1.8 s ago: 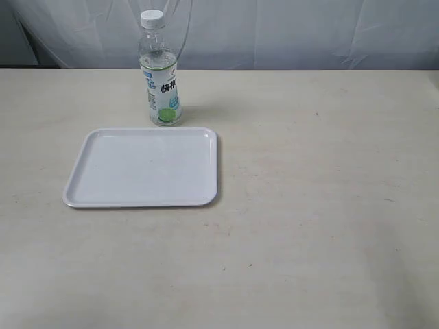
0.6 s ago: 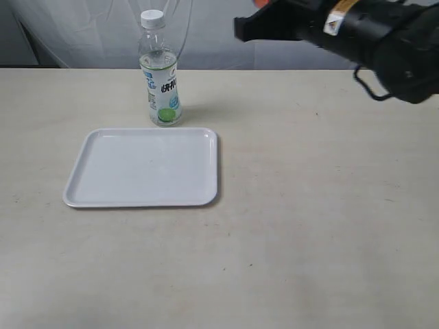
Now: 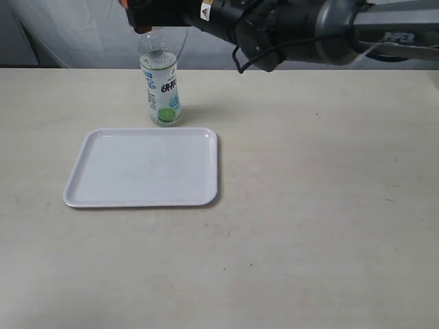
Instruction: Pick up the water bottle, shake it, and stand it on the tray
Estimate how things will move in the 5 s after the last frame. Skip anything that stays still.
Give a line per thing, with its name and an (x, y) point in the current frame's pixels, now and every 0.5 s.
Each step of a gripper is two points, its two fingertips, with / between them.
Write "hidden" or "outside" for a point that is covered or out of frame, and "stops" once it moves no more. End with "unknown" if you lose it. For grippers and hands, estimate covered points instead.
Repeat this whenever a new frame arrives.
clear water bottle with white cap: (160, 71) (160, 71) (159, 71) (159, 71) (158, 65) (161, 55) (158, 69) (124, 88) (164, 69) (112, 91) (103, 76)
robot's right gripper: outside (118, 31)/(170, 10) (119, 38)/(169, 17) (119, 26)/(169, 13) (137, 21)/(162, 17) outside outside (75, 43)/(107, 27) (121, 1)/outside (128, 16)/(159, 3) (33, 24)/(71, 7)

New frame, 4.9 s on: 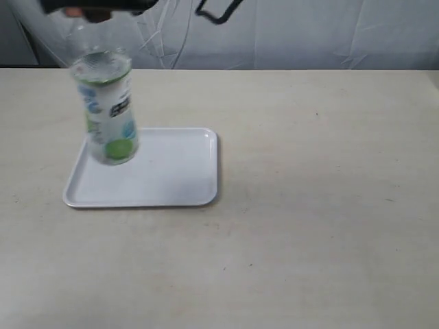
clear water bottle with white cap: (102, 80) (107, 58) (112, 37) (117, 19) (126, 46) (141, 77) (143, 63) (129, 98) (129, 100) (127, 117) (126, 117)
robot's right gripper: (61, 5)/outside outside outside (95, 48)/(125, 29) outside outside (96, 41)/(126, 22) (96, 45)/(126, 26) (91, 50)/(120, 35) (93, 70)/(122, 56) (71, 62)/(130, 35)

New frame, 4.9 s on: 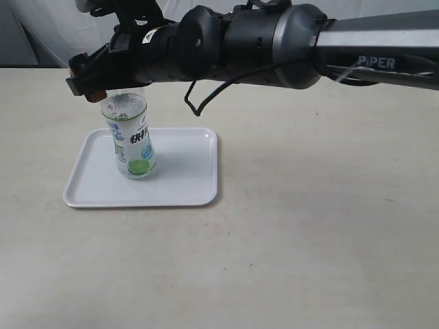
robot's right gripper: (78, 75)/(132, 50) (100, 46)/(104, 44) (106, 117)/(108, 115) outside outside outside outside outside stops

